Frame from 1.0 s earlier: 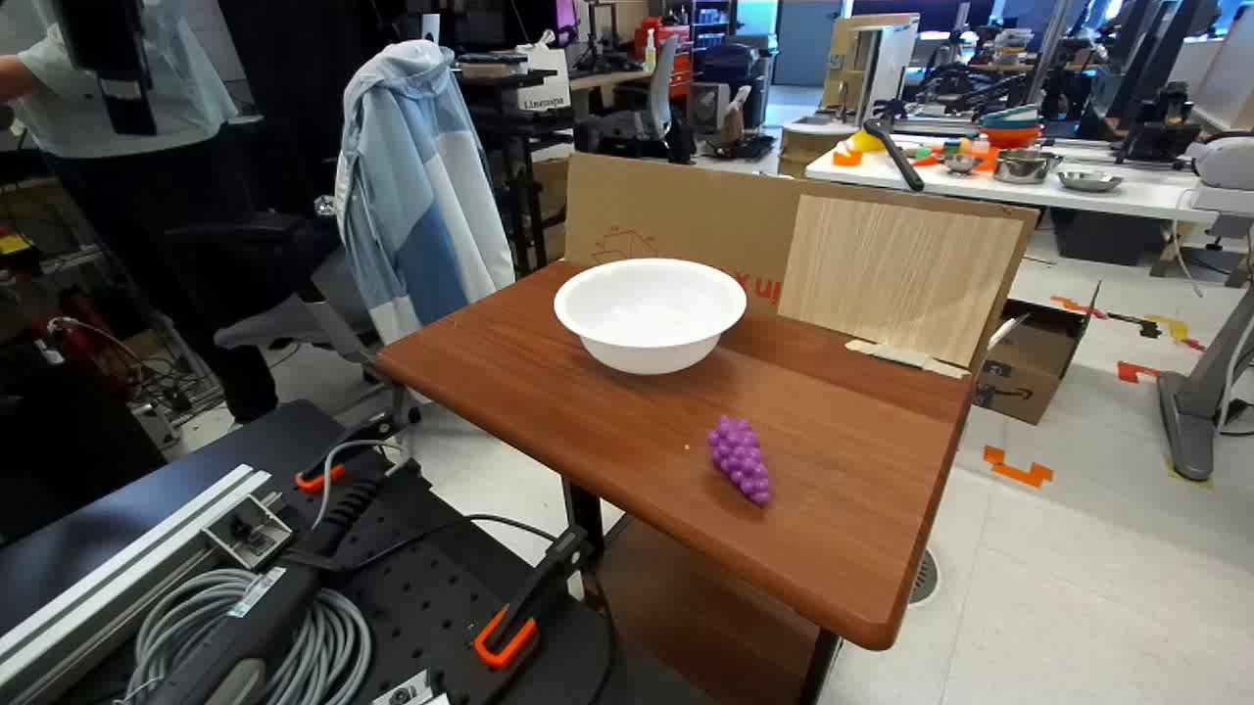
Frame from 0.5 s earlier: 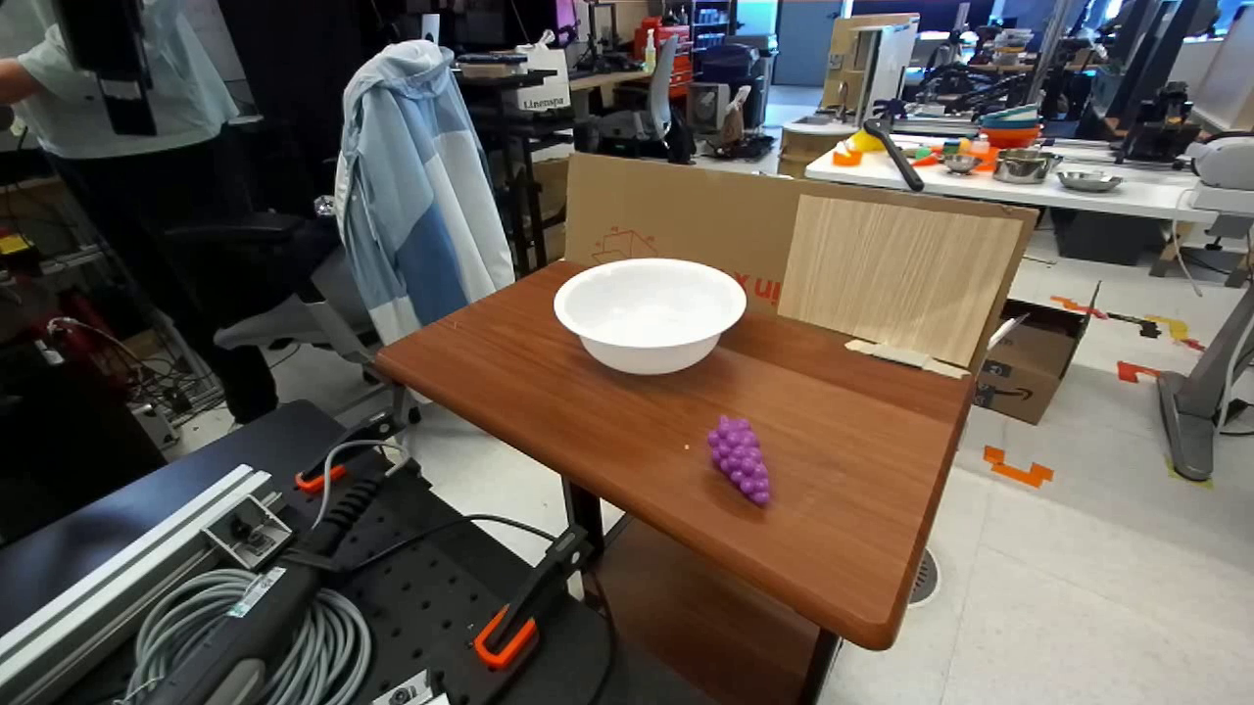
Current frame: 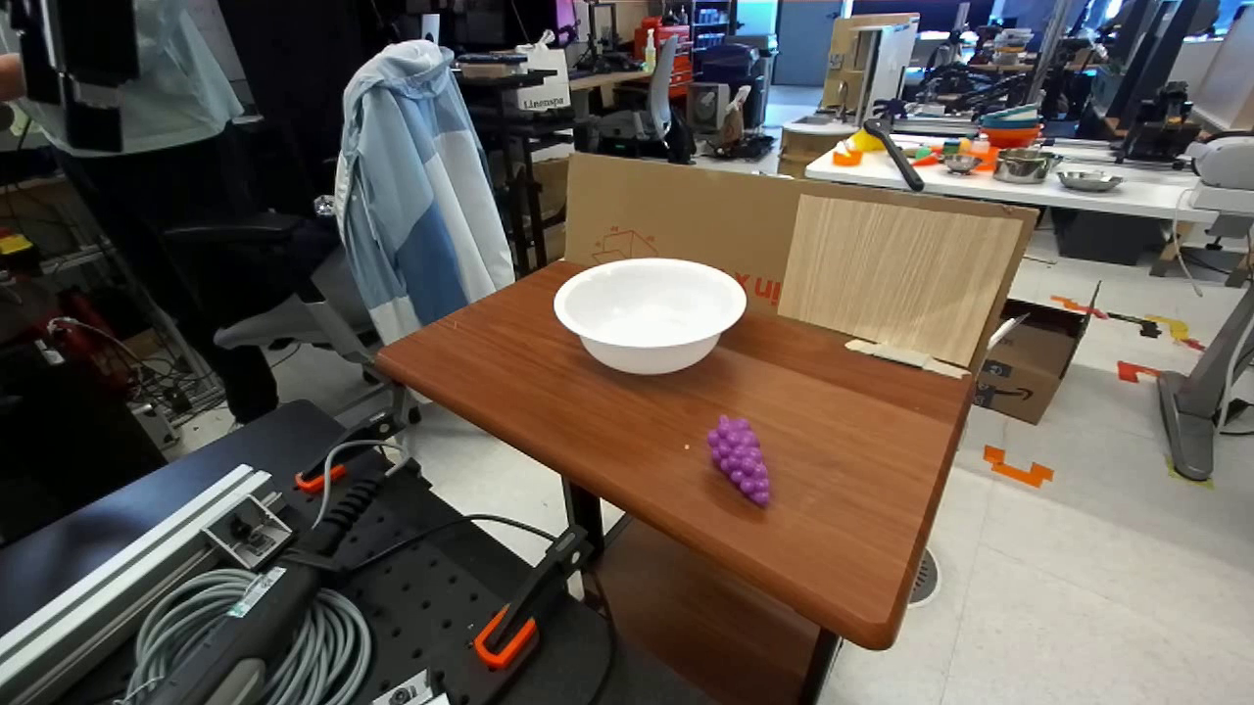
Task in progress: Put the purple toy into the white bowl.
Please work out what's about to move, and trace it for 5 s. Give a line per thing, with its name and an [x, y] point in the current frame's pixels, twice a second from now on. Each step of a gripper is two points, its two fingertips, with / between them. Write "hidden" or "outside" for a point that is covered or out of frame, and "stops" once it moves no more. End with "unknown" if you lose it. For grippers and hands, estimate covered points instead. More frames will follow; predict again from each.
gripper: [95, 146]/[55, 104] [140, 170]/[7, 122] [145, 176]/[2, 130] [255, 135]/[44, 109] [492, 65]/[274, 45] [640, 197]/[482, 175] [696, 192]/[568, 169] [658, 132]/[532, 118] [673, 148]/[545, 145] [680, 154]/[555, 156] [738, 199]/[625, 207]

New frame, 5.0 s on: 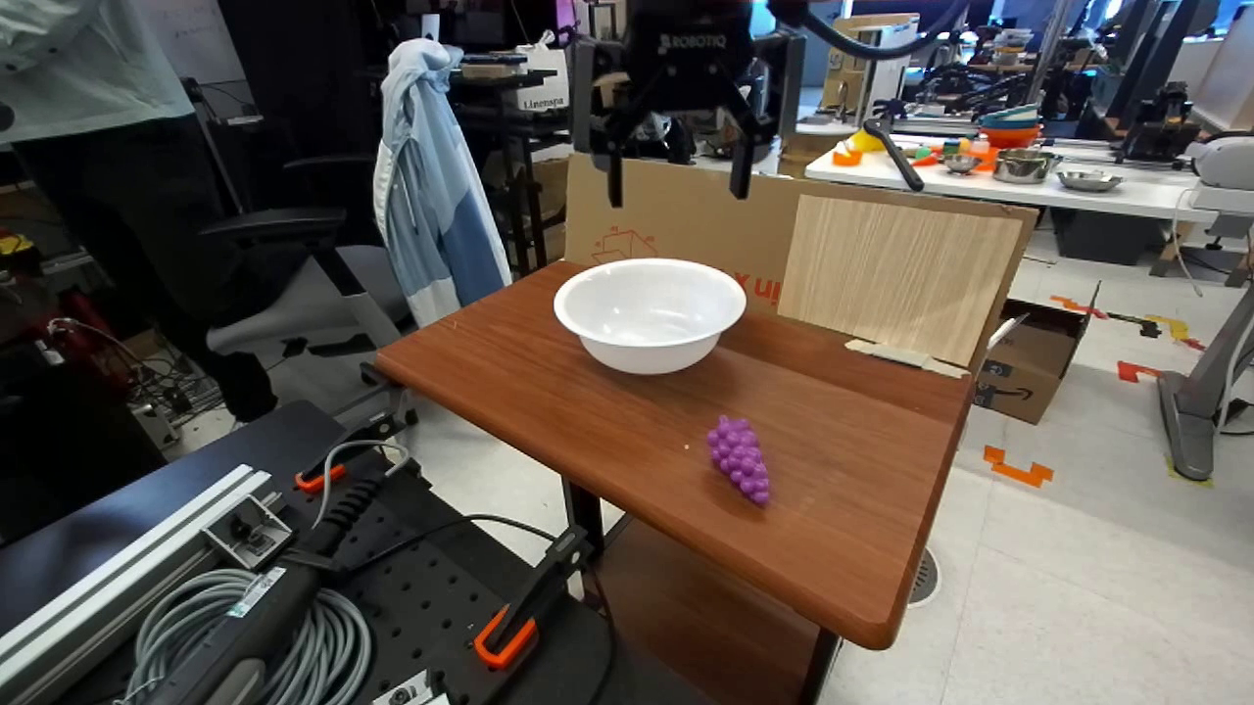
purple toy grapes: [739, 458] [739, 458] [739, 458] [739, 458] [739, 458] [739, 458] [739, 458] [739, 458] [739, 458] [753, 450] [729, 393]
gripper: [738, 199]/[625, 207] [823, 311]/[723, 308] [796, 364]/[703, 347] [809, 377]/[713, 358] [776, 386]/[679, 386] [777, 375]/[681, 384] [797, 380]/[702, 390] [785, 415]/[692, 421] [786, 461]/[704, 460] [775, 465]/[731, 464] [730, 352]/[689, 355]

